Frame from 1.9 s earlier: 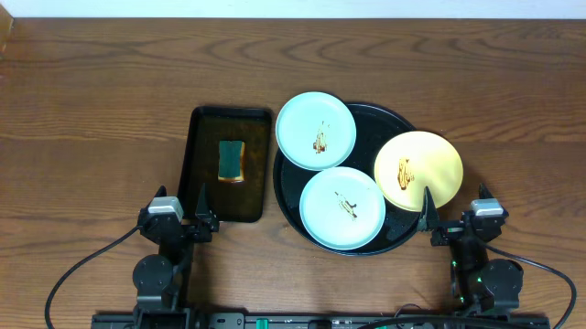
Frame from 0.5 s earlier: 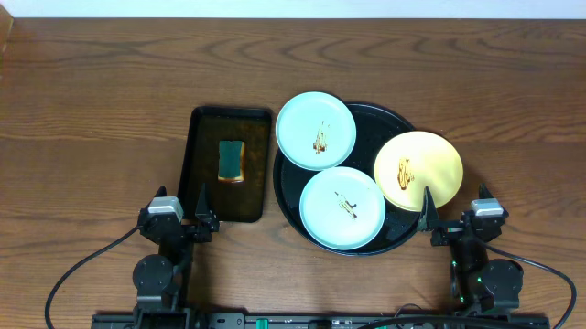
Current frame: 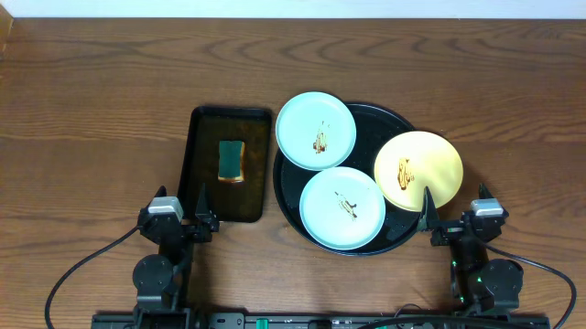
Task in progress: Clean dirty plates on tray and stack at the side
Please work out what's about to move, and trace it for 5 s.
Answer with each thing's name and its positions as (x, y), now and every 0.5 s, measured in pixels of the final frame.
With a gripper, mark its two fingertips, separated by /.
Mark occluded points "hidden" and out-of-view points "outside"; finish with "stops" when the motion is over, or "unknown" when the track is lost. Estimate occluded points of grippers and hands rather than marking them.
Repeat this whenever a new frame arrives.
robot's left gripper: (164, 187)/(204, 186) (172, 196)/(209, 194) (174, 178)/(212, 176) (182, 160)/(220, 158) (198, 138)/(231, 140) (216, 155)/(246, 159) (225, 160)/(240, 162) (231, 161)/(232, 161) (225, 159)/(227, 159) (226, 163)/(227, 163) (229, 164)/(231, 164)
robot's right gripper: (427, 188)/(477, 185) (431, 193)/(481, 195) (437, 178)/(488, 181) (430, 166)/(481, 167) (430, 165)/(481, 167) (430, 165)/(481, 167) (430, 165)/(481, 167) (438, 168)/(489, 172) (461, 164)/(497, 172) (452, 170)/(471, 175) (454, 174)/(456, 175)

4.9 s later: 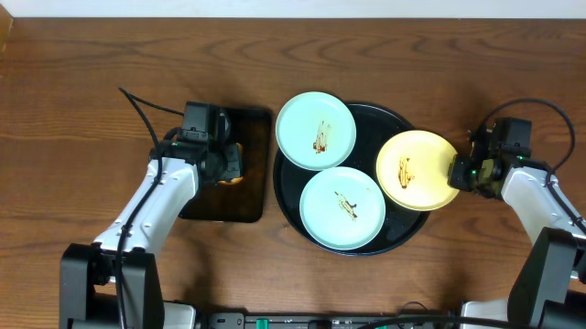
green and orange sponge: (230, 164) (234, 161) (238, 159) (235, 140) (233, 124) (229, 120) (232, 143) (252, 134) (338, 129) (404, 152) (412, 165)
robot's left gripper: (228, 163)/(230, 163) (230, 164)/(231, 164) (237, 159)/(238, 159) (234, 138)/(236, 138) (229, 123)/(231, 124) (225, 120)/(227, 121) (229, 144)/(231, 144) (235, 132)/(236, 131) (343, 126)/(344, 126) (410, 155)/(411, 155) (420, 165)/(421, 165)
robot's right gripper: (452, 174)/(458, 176) (452, 174)/(452, 174) (451, 174)/(451, 174) (457, 170)/(457, 170) (452, 165)/(452, 165) (453, 166)/(453, 166) (453, 172)/(453, 172) stops

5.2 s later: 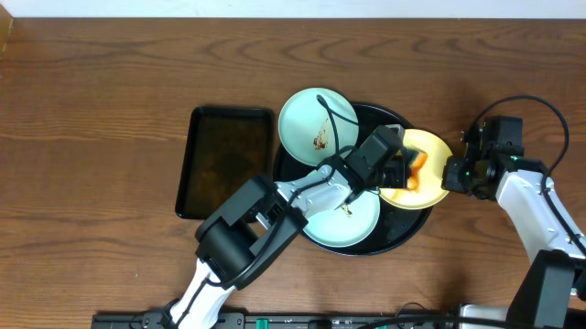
green and orange sponge: (410, 169) (387, 154) (359, 156) hidden (246, 136) (246, 137) (244, 137) stops
yellow plate: (412, 169) (409, 168) (409, 168) (409, 168) (405, 162) (412, 154) (409, 144) (413, 137) (428, 134) (497, 145) (509, 166)
robot's left gripper: (409, 169)/(410, 170) (387, 154)/(388, 154) (351, 156)/(352, 157) (258, 135)/(260, 135) (236, 133)/(238, 133) (236, 134)/(238, 134) (236, 134)/(237, 134) (231, 134)/(232, 134) stops
robot's right gripper: (453, 177)/(453, 177) (451, 177)/(451, 177) (444, 175)/(457, 178) (444, 167)/(452, 168) (443, 167)/(443, 167) (463, 150)/(463, 150) (462, 138)/(462, 138) (450, 129)/(450, 129) (461, 131)/(461, 131) (543, 160)/(543, 160) (547, 183)/(556, 192)

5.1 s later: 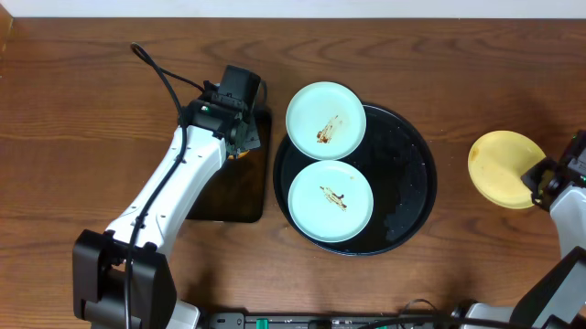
green and orange sponge: (241, 140) (253, 146) (288, 160) (323, 175) (342, 188) (342, 196) (307, 180) (277, 160) (239, 159) (227, 167) (228, 169)
robot's left gripper: (231, 137)/(233, 137) (246, 141)/(247, 141) (292, 164)/(293, 164) (319, 174)/(321, 174) (349, 193)/(350, 193) (347, 199)/(349, 199) (306, 182)/(307, 182) (263, 152)/(265, 152) (238, 155)/(239, 155) (224, 167)/(225, 167) (227, 173)/(228, 173)
robot's right gripper: (544, 178)/(557, 190) (441, 162)/(454, 167) (375, 189)/(387, 188) (371, 200)/(372, 200) (371, 199)/(371, 199) (371, 200)/(371, 200) (371, 202)/(374, 202) (366, 199)/(377, 199) (370, 200)/(370, 200) stops

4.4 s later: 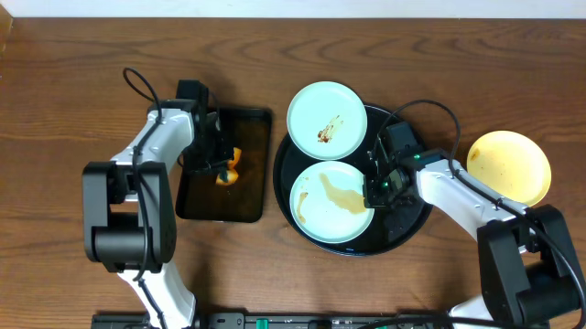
light blue plate: (332, 202) (334, 201) (335, 201) (337, 200) (333, 199) (333, 196) (351, 188) (380, 193) (391, 195) (396, 193) (390, 186)
robot's right gripper: (370, 200)/(370, 200) (371, 199)/(371, 199) (384, 184)/(384, 184) (385, 171)/(391, 169) (367, 185)/(371, 184) (370, 180)/(370, 180) (387, 172)/(387, 172) (428, 183)/(428, 183) (447, 203)/(450, 203) (432, 203)/(432, 203) (428, 182)/(428, 182)

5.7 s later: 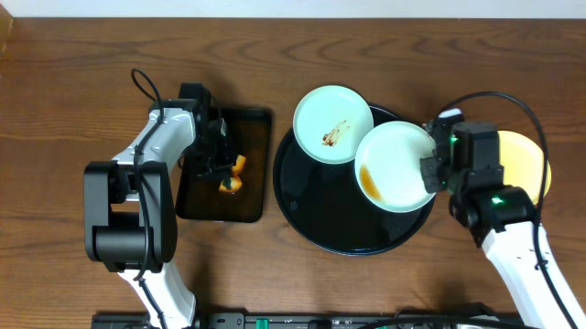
light blue plate: (396, 166) (381, 168) (386, 158) (424, 158) (469, 162) (505, 164) stops
light blue plate: (333, 124) (333, 124) (333, 124) (333, 124) (333, 124) (333, 124) (333, 124) (333, 124) (332, 128) (333, 147) (335, 164)
robot's left gripper: (229, 174)/(231, 174) (229, 174)/(231, 174) (229, 174)/(231, 174) (229, 174)/(231, 174) (229, 174)/(231, 174) (229, 175)/(231, 174) (227, 172)/(229, 171) (224, 171)/(226, 171) (224, 171)/(226, 171) (224, 172)/(226, 172) (220, 153)/(222, 153)
robot's right gripper: (436, 151)/(436, 151) (407, 146)/(407, 146) (413, 142)/(413, 142) (489, 135)/(489, 135) (567, 163)/(567, 163) (527, 152)/(540, 161) (411, 135)/(432, 136) (378, 93)/(404, 88) (364, 122)/(376, 121) (371, 156)/(371, 156) (373, 163)/(373, 163)

